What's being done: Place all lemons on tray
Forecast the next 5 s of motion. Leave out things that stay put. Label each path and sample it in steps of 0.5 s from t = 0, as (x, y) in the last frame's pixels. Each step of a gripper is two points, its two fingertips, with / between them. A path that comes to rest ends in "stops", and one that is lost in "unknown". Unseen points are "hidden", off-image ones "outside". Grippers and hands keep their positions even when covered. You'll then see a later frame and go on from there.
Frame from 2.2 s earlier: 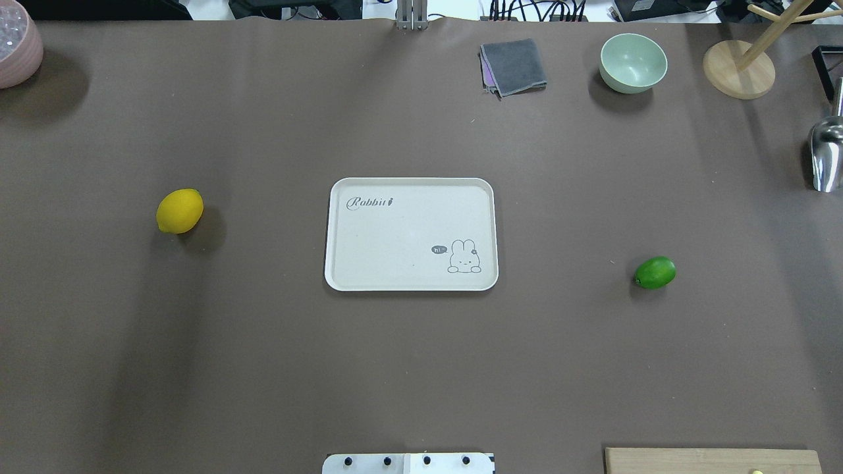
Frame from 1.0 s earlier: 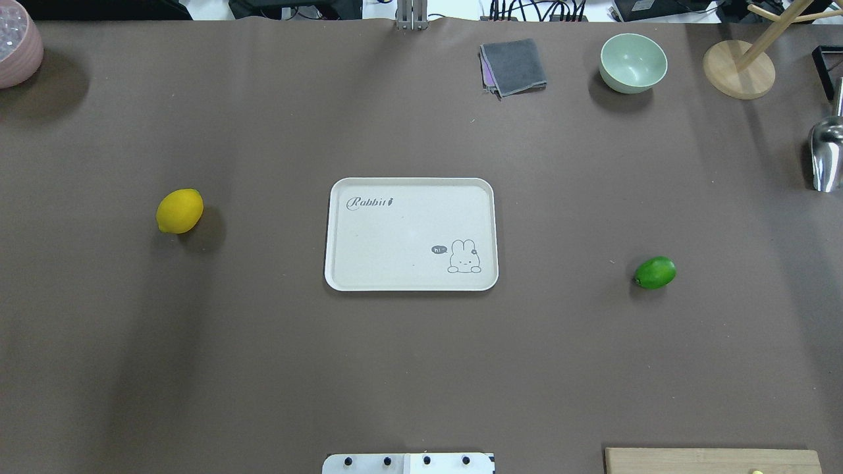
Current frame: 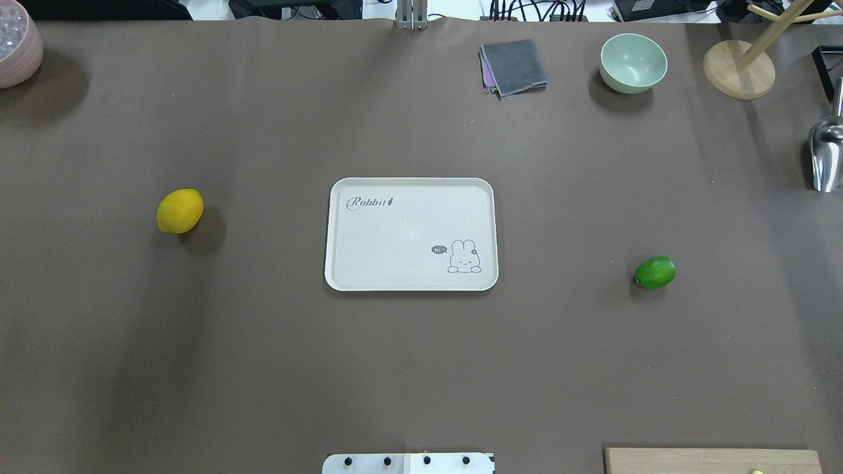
robot's left gripper: outside outside outside outside outside outside outside outside/(32, 110) (21, 93)/(66, 100) (49, 78)/(94, 86) (102, 97)/(144, 106)
robot's right gripper: outside outside outside outside outside outside (838, 165)/outside (761, 169)/(810, 183) (704, 193)/(752, 215) (662, 232)/(710, 256) (652, 250)/(699, 272)

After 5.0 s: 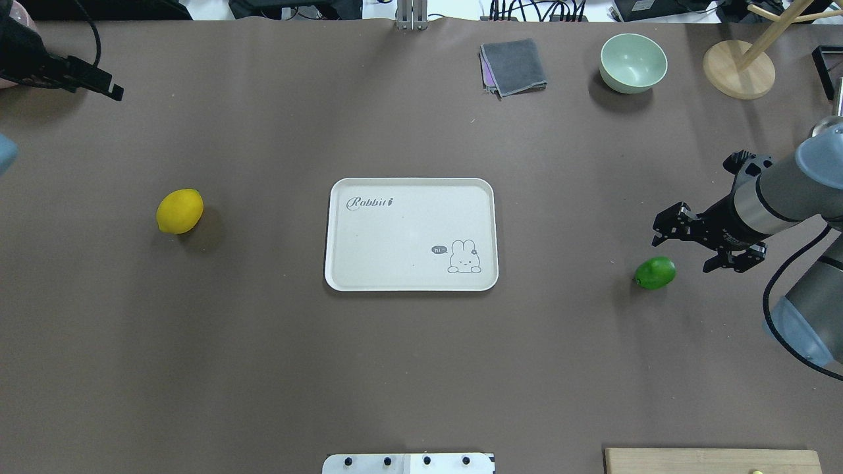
yellow lemon: (180, 211) (180, 211) (180, 211) (180, 211) (180, 211) (180, 211) (180, 211) (180, 211) (181, 211) (201, 204) (221, 197)
green lime: (655, 273) (655, 273) (653, 269) (635, 253) (601, 227) (557, 204) (546, 199) (534, 194) (529, 195) (516, 198) (503, 201)
robot's left gripper: (100, 96)/(142, 106) (114, 96)/(155, 106) (116, 94)/(157, 104) (123, 100)/(163, 110) (132, 123)/(172, 132) (138, 153)/(178, 164) (150, 176)/(188, 190) (159, 188)/(196, 204) (166, 195)/(200, 211) (181, 201)/(205, 212) (220, 184)/(247, 190)
robot's right gripper: (652, 249)/(699, 272) (640, 262)/(687, 284) (630, 272)/(674, 292) (619, 256)/(648, 270) (573, 228)/(601, 241) (533, 208)/(563, 219) (519, 202)/(549, 209) (508, 200)/(538, 206) (505, 201)/(535, 205) (495, 206)/(525, 210) (481, 210)/(510, 211)

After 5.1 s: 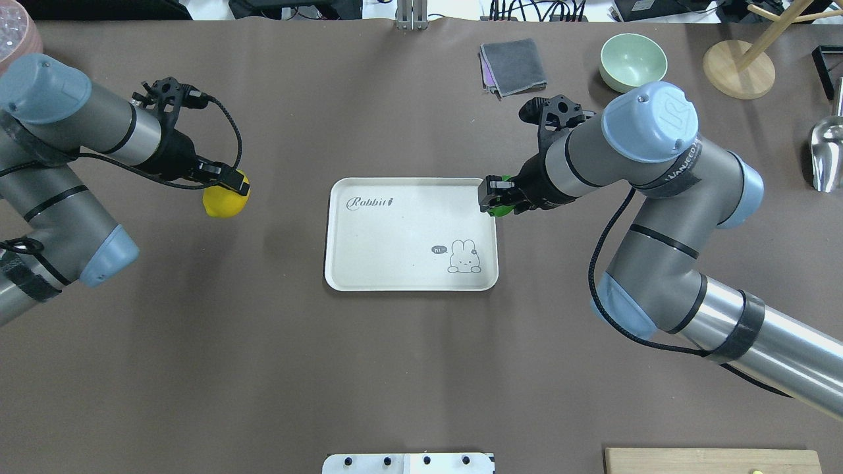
yellow lemon: (225, 196) (272, 194) (311, 196) (335, 208) (362, 222) (378, 231) (367, 226) (355, 219) stops
green lime: (501, 201) (482, 212) (468, 219) (461, 219) stops
robot's left gripper: (230, 179)/(257, 185) (272, 174)/(300, 174) (301, 184)/(330, 183) (326, 195)/(356, 195) (362, 218)/(393, 217) (368, 221)/(398, 221) (354, 214)/(394, 214) (323, 189)/(368, 194) (254, 167)/(297, 178) (111, 157)/(156, 170) outside
robot's right gripper: (477, 210)/(507, 210) (457, 217)/(486, 216) (452, 233)/(480, 232) (440, 225)/(479, 224) (449, 187)/(496, 190) (474, 169)/(520, 171) (476, 165)/(523, 167) (511, 151)/(556, 152) (599, 149)/(641, 141) (699, 143)/(741, 135) (812, 151)/outside

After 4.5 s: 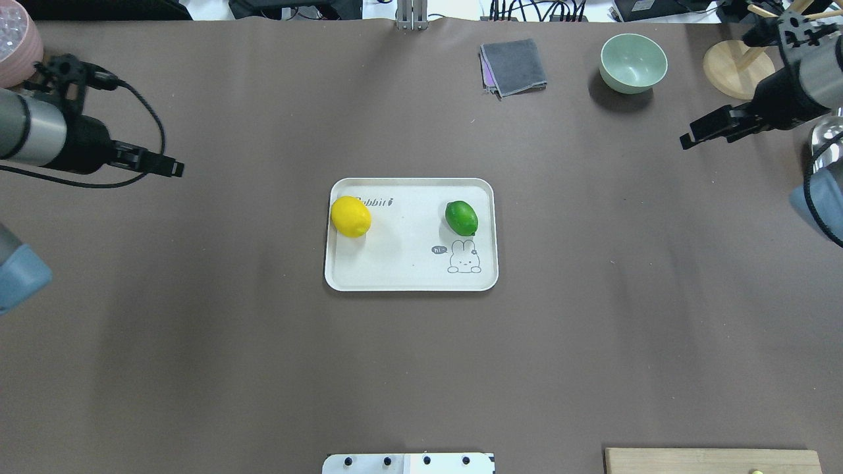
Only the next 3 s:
robot's left gripper: (98, 158)/(143, 170) outside outside outside outside stops
robot's right gripper: (708, 143)/(749, 134) (822, 152)/outside outside outside outside stops

